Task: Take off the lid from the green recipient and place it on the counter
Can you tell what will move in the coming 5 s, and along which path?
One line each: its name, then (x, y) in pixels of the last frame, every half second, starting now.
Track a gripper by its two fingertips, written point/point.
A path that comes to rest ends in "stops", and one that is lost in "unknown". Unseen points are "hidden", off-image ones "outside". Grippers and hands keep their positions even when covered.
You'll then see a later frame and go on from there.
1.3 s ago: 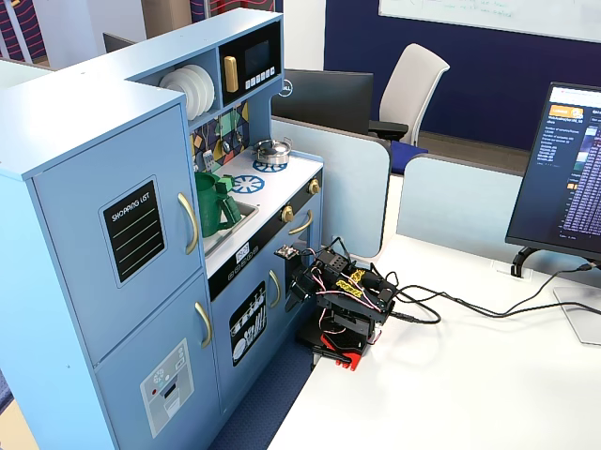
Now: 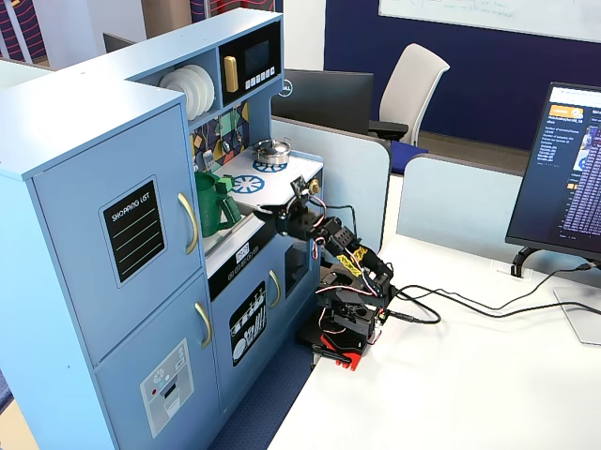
green lid: (204, 182) (204, 182) (204, 182) (204, 182) (204, 182) (204, 180) (224, 163) (251, 163) (259, 176) (256, 183) (255, 184)
robot gripper: (253, 213)/(256, 206) (238, 206)/(253, 192) (225, 201)/(246, 182) (215, 197)/(235, 179) (206, 193)/(224, 175) (213, 183)/(224, 173) (235, 166)/(245, 159) (260, 164)/(269, 161) (266, 176)/(275, 173) (257, 180)/(276, 178) (270, 203)/(283, 200)

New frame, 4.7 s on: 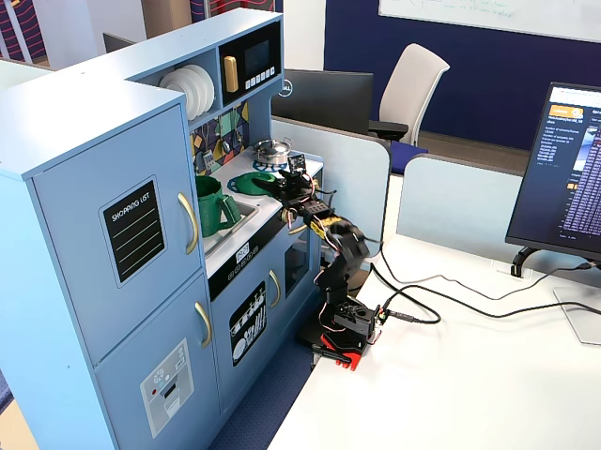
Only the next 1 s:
robot gripper: (252, 180)/(277, 178) (282, 218)/(286, 215) (285, 300)/(286, 298)

